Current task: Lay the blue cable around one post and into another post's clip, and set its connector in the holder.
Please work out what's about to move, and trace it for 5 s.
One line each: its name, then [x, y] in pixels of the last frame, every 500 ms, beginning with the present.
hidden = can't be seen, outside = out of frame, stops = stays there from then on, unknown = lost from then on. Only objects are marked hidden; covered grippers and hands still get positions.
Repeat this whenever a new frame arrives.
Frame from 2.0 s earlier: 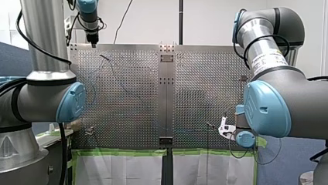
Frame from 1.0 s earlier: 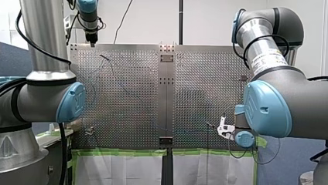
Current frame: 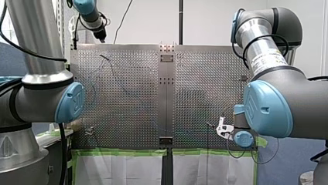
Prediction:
robot's left gripper: [103, 37] [117, 50] [125, 71] [129, 88] [142, 89] [156, 93] [175, 92] [180, 95] [173, 109] [178, 112] [175, 123]

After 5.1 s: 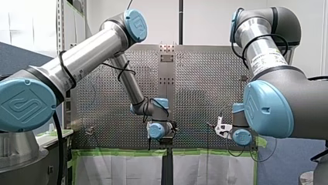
robot's left gripper: [175, 126] [173, 141] [168, 158] [172, 145] [174, 136] [176, 132] [176, 137] [177, 133] [177, 134] [175, 133] [178, 134]

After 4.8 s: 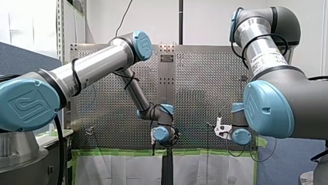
robot's left gripper: [177, 134] [178, 134] [180, 134] [185, 133] [184, 132] [191, 130] [191, 130] [191, 132] [190, 129] [187, 128] [185, 134]
robot's right gripper: [232, 130] [233, 130] [238, 130] [242, 130] [246, 131] [249, 129] [246, 129] [245, 130] stops

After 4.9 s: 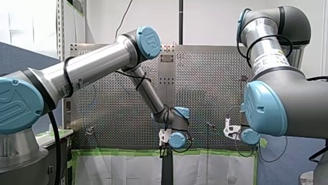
robot's left gripper: [185, 135] [184, 133] [183, 128] [182, 128] [182, 129] [184, 129] [186, 130] [189, 130] [188, 130] [190, 130] [193, 131]

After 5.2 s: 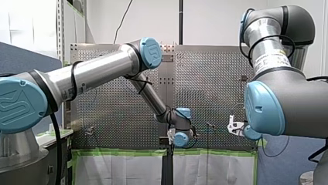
robot's left gripper: [193, 130] [197, 130] [200, 125] [201, 129] [204, 134] [206, 130] [205, 131] [202, 129] [201, 129] [200, 133] [197, 131]

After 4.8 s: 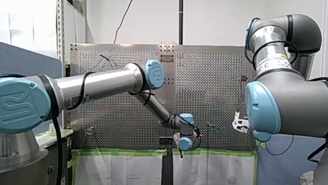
robot's left gripper: [197, 130] [198, 130] [196, 130] [195, 129] [197, 129] [200, 125] [202, 120] [192, 135] [193, 140] [199, 132] [200, 131]

